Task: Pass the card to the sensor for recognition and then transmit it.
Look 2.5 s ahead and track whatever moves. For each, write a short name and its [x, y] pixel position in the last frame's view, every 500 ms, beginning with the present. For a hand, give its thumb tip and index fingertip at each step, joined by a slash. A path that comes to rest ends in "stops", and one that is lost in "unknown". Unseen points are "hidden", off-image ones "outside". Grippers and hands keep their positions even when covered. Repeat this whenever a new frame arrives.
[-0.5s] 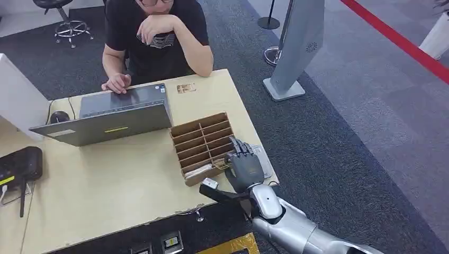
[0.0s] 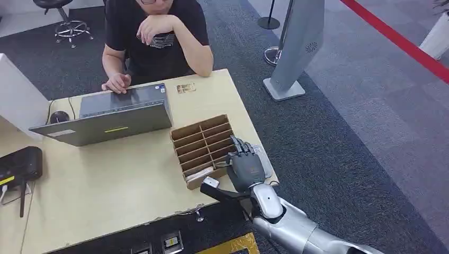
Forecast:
small gold patterned card: [223, 164] [224, 162] [219, 132] [205, 107] [183, 100] [173, 104]
grey robot hand: [229, 168]/[228, 159] [229, 166]/[229, 157] [226, 139]/[226, 129] [212, 115]/[212, 105] [189, 106]/[188, 97] [177, 111]/[177, 102]
human hand on the right: [146, 33]/[138, 36] [145, 33]/[137, 36] [150, 35]/[144, 39] [173, 48]/[177, 56] [179, 73]/[186, 88] [178, 84]/[182, 97]

